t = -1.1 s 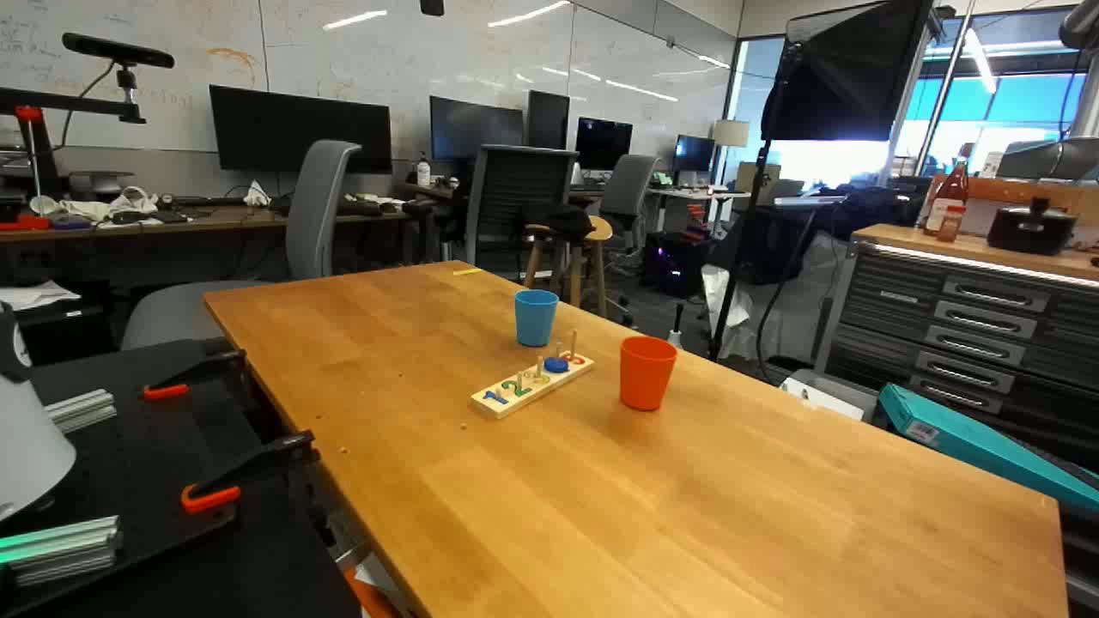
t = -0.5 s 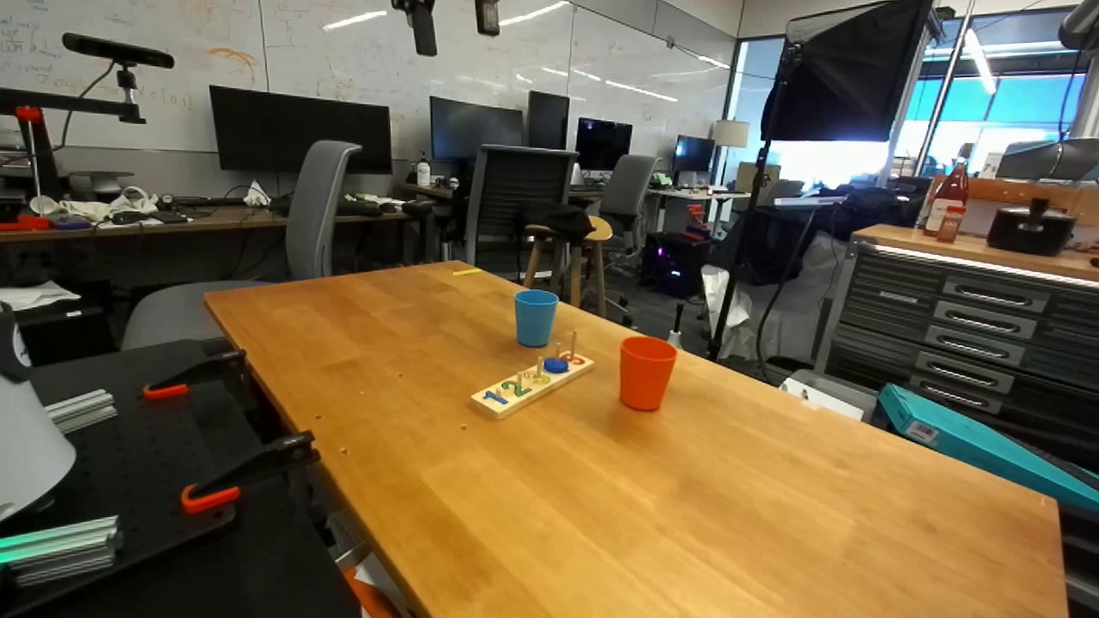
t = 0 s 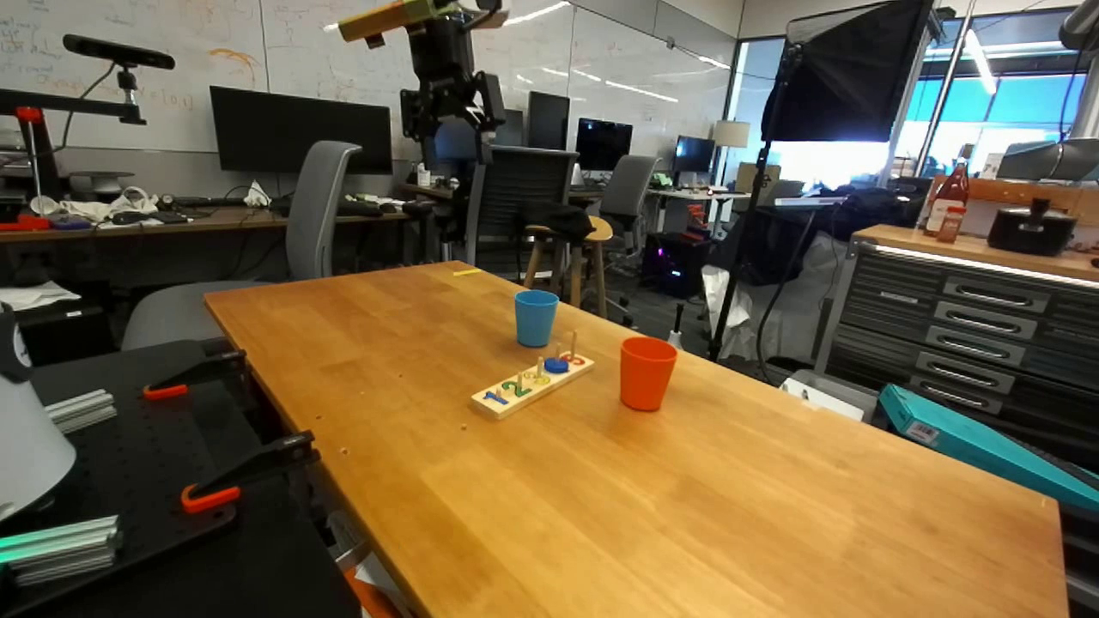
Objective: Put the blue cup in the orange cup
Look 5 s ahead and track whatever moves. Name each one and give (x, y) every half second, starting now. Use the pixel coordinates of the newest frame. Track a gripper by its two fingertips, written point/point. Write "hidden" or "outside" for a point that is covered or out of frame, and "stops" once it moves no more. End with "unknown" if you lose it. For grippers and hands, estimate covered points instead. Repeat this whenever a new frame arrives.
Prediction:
blue plastic cup: (536, 318) (536, 318) (536, 318) (536, 318) (541, 320) (559, 315) (597, 272) (644, 285) (656, 311) (653, 330) (650, 349)
gripper: (486, 165)/(436, 171) (525, 250)/(480, 252) (542, 289)/(502, 290) (540, 299)/(505, 299) (537, 316)/(524, 316) (542, 318)/(540, 318) (585, 268)/(582, 268) (639, 281)/(636, 281) (641, 311)/(639, 311) (634, 312)/(631, 312) (639, 314)/(617, 316)

